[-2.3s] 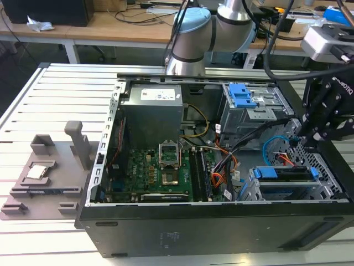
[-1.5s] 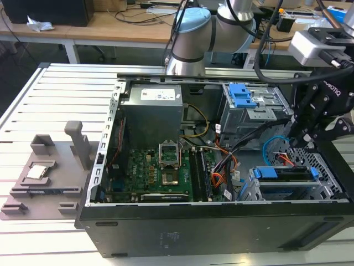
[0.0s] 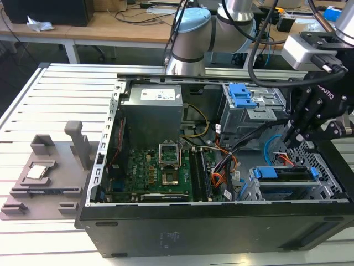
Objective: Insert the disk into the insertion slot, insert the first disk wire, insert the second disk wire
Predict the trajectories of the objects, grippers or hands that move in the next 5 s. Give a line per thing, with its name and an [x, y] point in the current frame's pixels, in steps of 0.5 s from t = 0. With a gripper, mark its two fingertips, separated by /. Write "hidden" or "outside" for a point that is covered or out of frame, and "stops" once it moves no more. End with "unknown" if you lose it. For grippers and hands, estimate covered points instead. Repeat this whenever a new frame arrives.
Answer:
gripper: [290, 141]/[292, 144] [292, 145]/[294, 148] [293, 147]/[295, 150] [293, 147]/[294, 150] [292, 147]/[293, 149] [285, 147]/[287, 150] [284, 149]/[285, 152] [283, 150]/[285, 153] [282, 152]/[283, 155] [283, 153]/[284, 156] [285, 159]/[287, 161]

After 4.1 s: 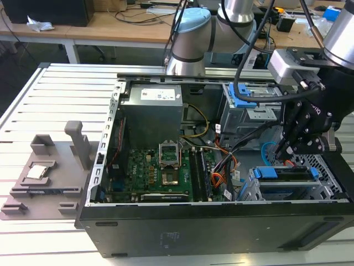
gripper: [282, 152]/[283, 155] [283, 154]/[285, 157] [286, 159]/[287, 162] [287, 160]/[289, 163] [287, 161]/[289, 164] stops

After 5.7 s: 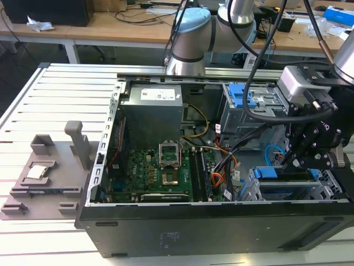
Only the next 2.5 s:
gripper: [288, 163]/[289, 165] [287, 163]/[289, 165] [287, 163]/[288, 166] [286, 164]/[287, 167] [286, 161]/[290, 167] [296, 148]/[298, 151]

